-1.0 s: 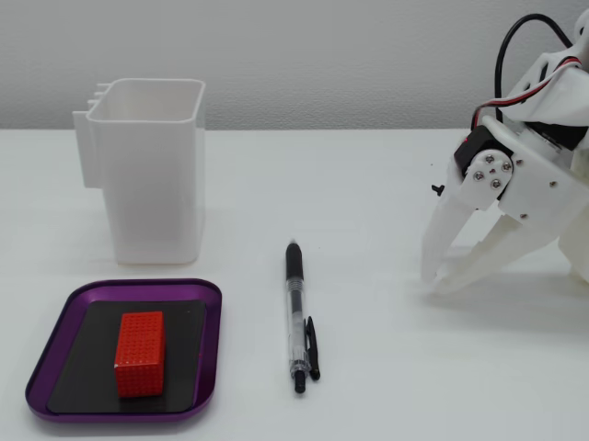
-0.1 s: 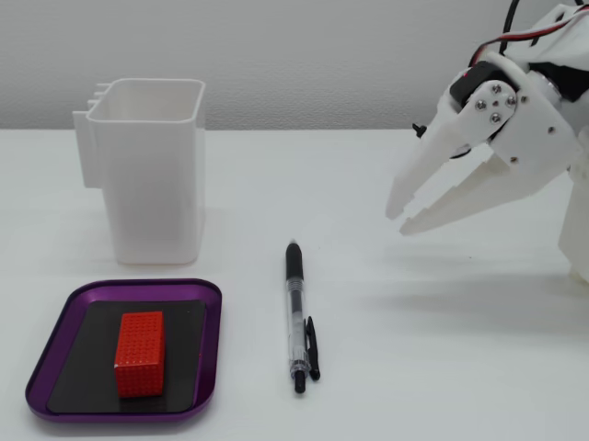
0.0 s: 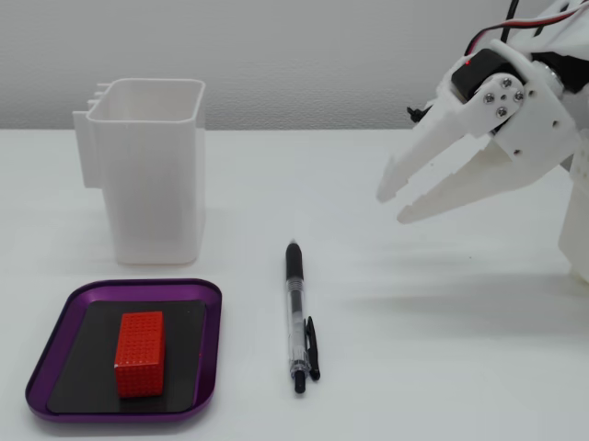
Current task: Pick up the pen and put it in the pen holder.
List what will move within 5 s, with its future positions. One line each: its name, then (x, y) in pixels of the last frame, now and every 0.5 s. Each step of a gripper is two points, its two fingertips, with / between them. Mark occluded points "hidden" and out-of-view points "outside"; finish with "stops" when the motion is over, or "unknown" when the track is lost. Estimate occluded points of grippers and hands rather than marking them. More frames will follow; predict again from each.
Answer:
black and clear pen: (297, 317) (297, 317) (297, 317) (299, 317) (304, 317) (335, 271) (295, 37) (225, 52) (154, 67) (84, 83) (104, 123)
white robot gripper: (381, 199)/(400, 220) (322, 212)/(377, 233) (261, 306)/(342, 315) (265, 321)/(323, 326) (286, 315)/(318, 314) (315, 266)/(346, 270) (284, 28)/(312, 40) (218, 42)/(241, 58) (151, 56)/(169, 76) (85, 71)/(98, 95) (84, 67)/(109, 104)

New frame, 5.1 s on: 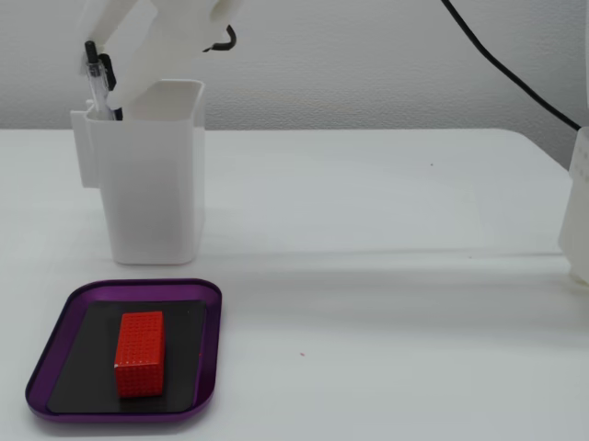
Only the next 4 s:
white robot gripper: (84, 66)/(111, 106) outside outside (389, 221)/(431, 246) (391, 256)/(427, 281) (409, 266)/(429, 284) (423, 274)/(432, 286) stops

